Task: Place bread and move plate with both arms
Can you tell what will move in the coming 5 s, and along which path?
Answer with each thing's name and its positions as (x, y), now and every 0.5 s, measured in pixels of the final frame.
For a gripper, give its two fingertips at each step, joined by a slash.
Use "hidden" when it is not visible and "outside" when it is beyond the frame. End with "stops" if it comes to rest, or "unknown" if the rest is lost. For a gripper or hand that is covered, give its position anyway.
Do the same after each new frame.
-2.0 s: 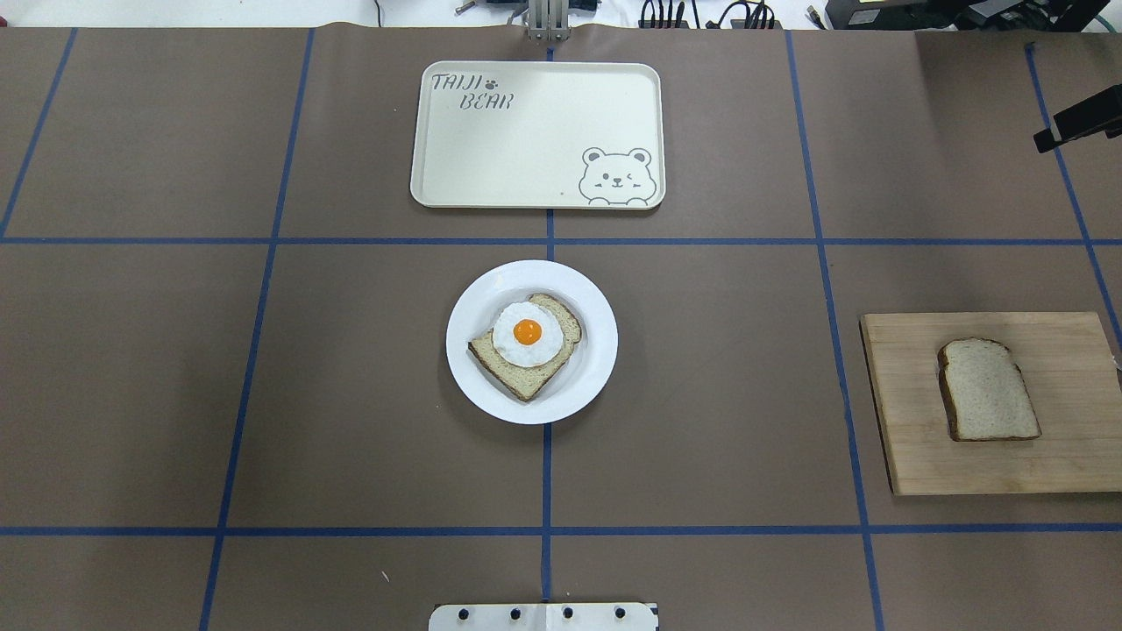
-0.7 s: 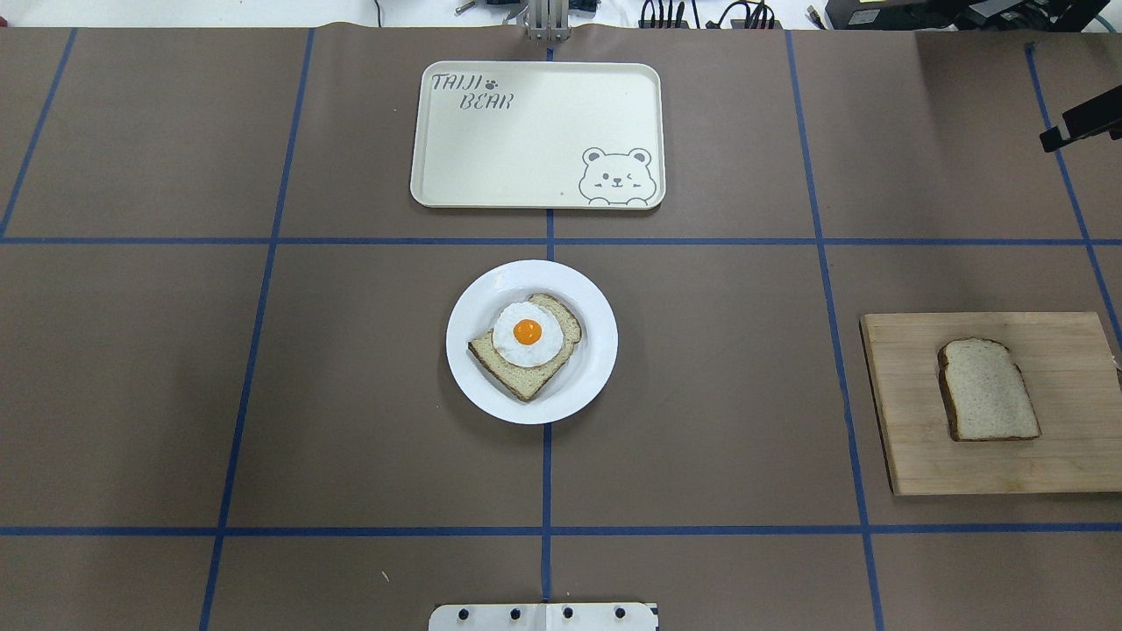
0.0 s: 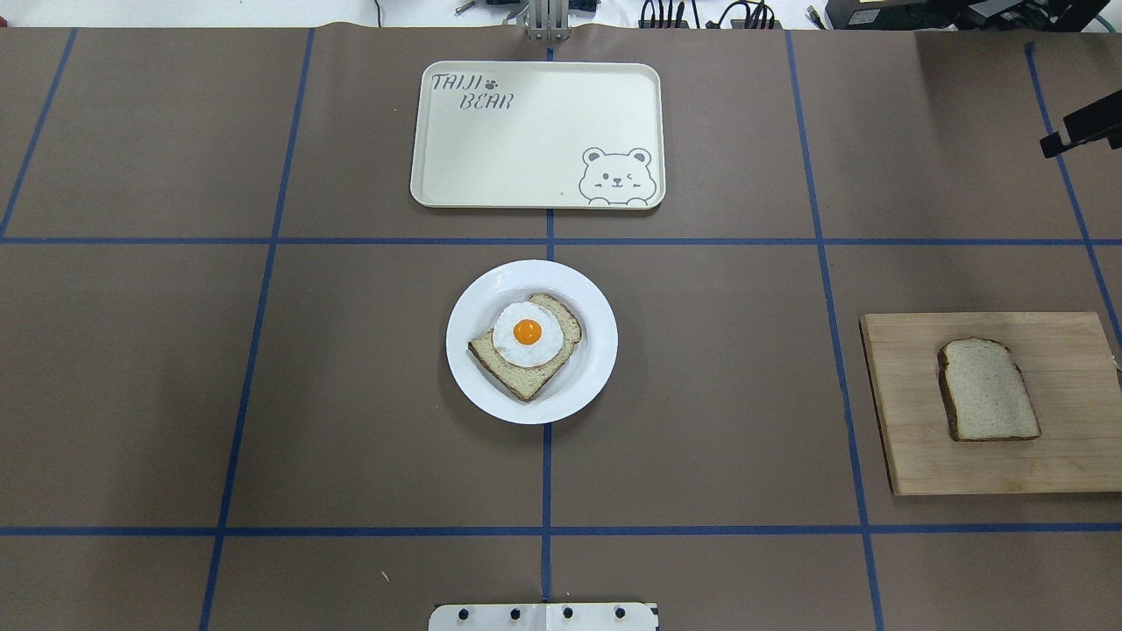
plain bread slice: (987, 389) (987, 389) (987, 389) (987, 389) (988, 389) (970, 389) (949, 371) (858, 338) (714, 302) (529, 315) (520, 335)
robot's right gripper: (1054, 173)/(1117, 165) (1054, 283)/(1115, 281) (990, 349)/(1051, 344) (971, 375)/(1029, 377) (983, 384)/(1024, 386) (998, 384)/(1000, 384) (993, 367)/(994, 367) (917, 292)/(918, 293) (726, 248)/(727, 249) (569, 308)/(570, 308) (554, 347)/(555, 348)

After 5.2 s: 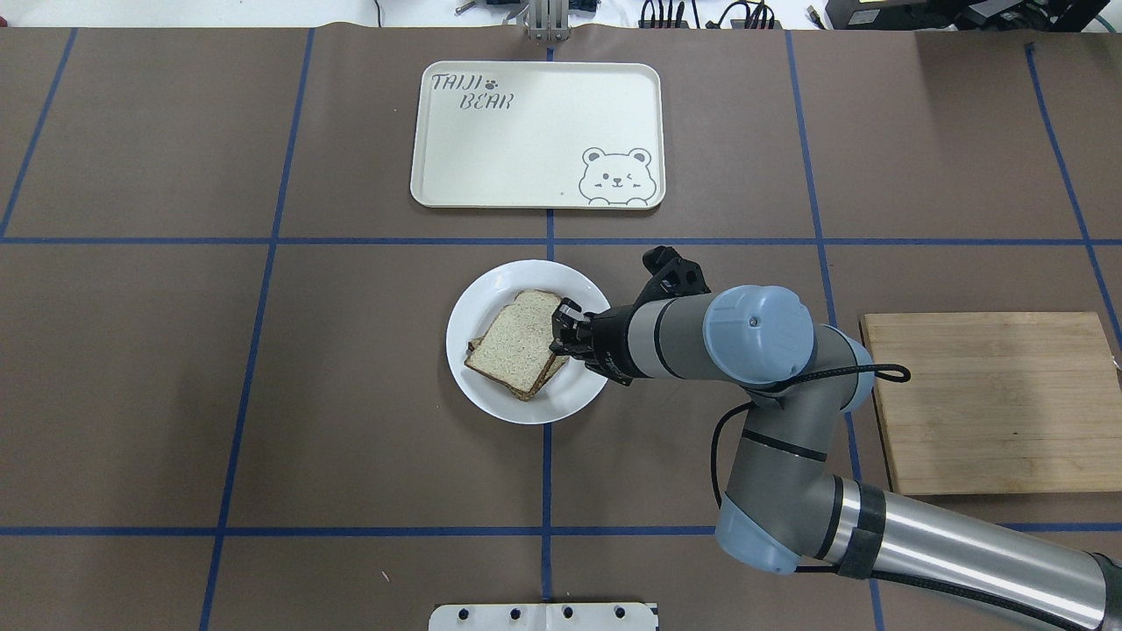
robot's left gripper: outside outside outside (128, 219)/(181, 207) (328, 280)/(384, 266) (413, 309)/(461, 296) (438, 308)/(464, 296) (436, 300)/(458, 287) (444, 321)/(465, 307) (453, 334)/(469, 322) (460, 344)/(473, 335)
robot's right gripper: (557, 342)/(558, 343) (559, 328)/(560, 329) (556, 323)/(576, 345) (621, 290)/(668, 329) (780, 232)/(834, 255) (871, 227)/(928, 237) stops

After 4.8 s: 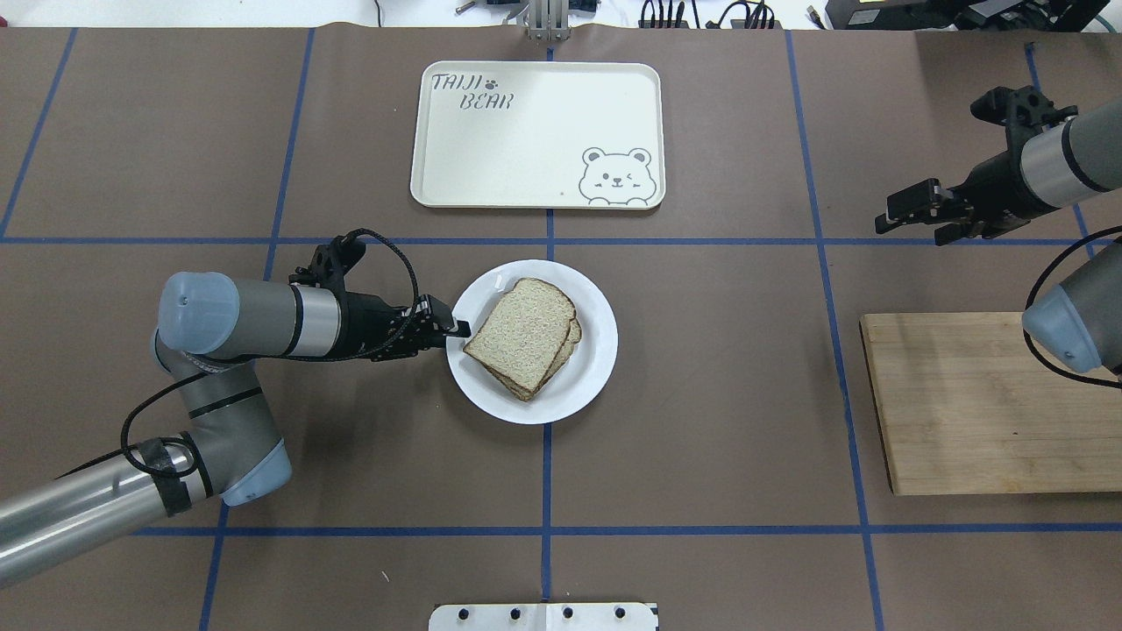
plain bread slice: (522, 335) (523, 334) (528, 330) (533, 312) (537, 259) (539, 170) (533, 123) (535, 112) (539, 111) (545, 117) (546, 117)
round white plate: (531, 342) (532, 342) (537, 339) (542, 322) (545, 269) (544, 180) (533, 130) (535, 117) (539, 119) (542, 130) (542, 130)
dark-crusted bread slice: (526, 347) (527, 347) (533, 345) (539, 328) (543, 276) (543, 186) (537, 137) (540, 124) (544, 127) (549, 140) (549, 140)
robot's left gripper: (458, 339)/(472, 329) (463, 347)/(474, 339) (469, 345)/(472, 344) (473, 339)/(476, 336) (481, 289)/(482, 287) (486, 208)/(488, 206) (492, 170)/(493, 167) (502, 159)/(503, 156) (509, 156)/(510, 152) (497, 178)/(508, 142) (442, 222)/(457, 169)
robot's right gripper: (879, 227)/(935, 237) (880, 227)/(937, 237) (881, 226)/(937, 237) (882, 223)/(938, 234) (893, 213)/(948, 226) (916, 194)/(972, 210) (947, 187)/(1003, 205) stops

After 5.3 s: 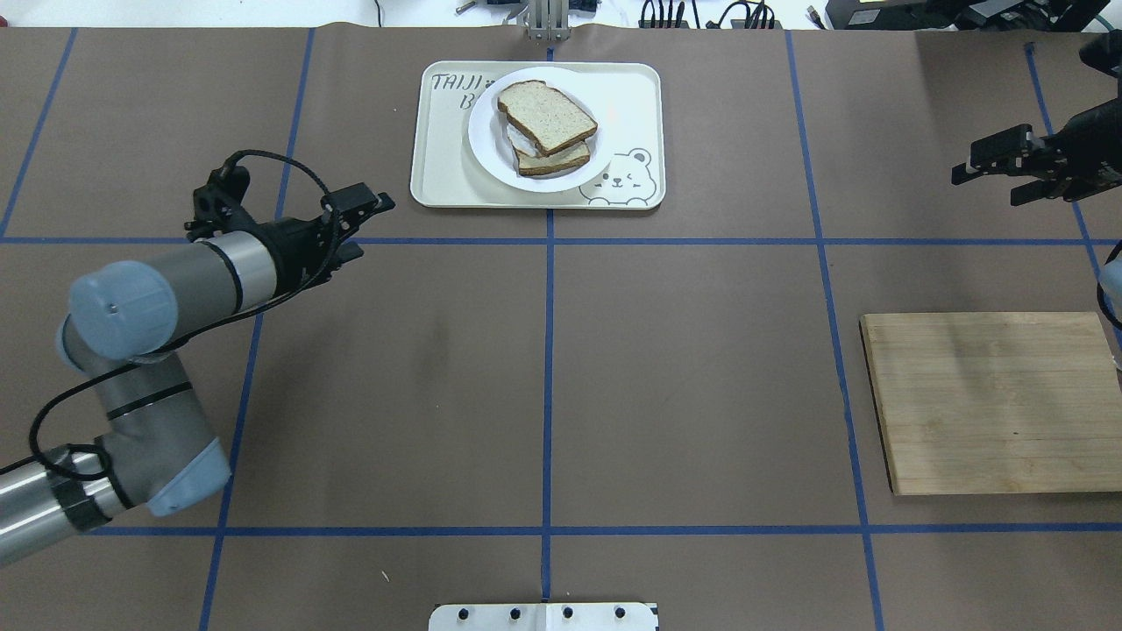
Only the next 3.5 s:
robot's left gripper: (361, 245)/(388, 204) (207, 210)/(262, 199) (9, 175)/(74, 196) outside outside stops
robot's right gripper: (956, 178)/(1013, 196) (982, 169)/(1042, 180) (1043, 173)/(1109, 168) (1115, 183)/outside outside stops

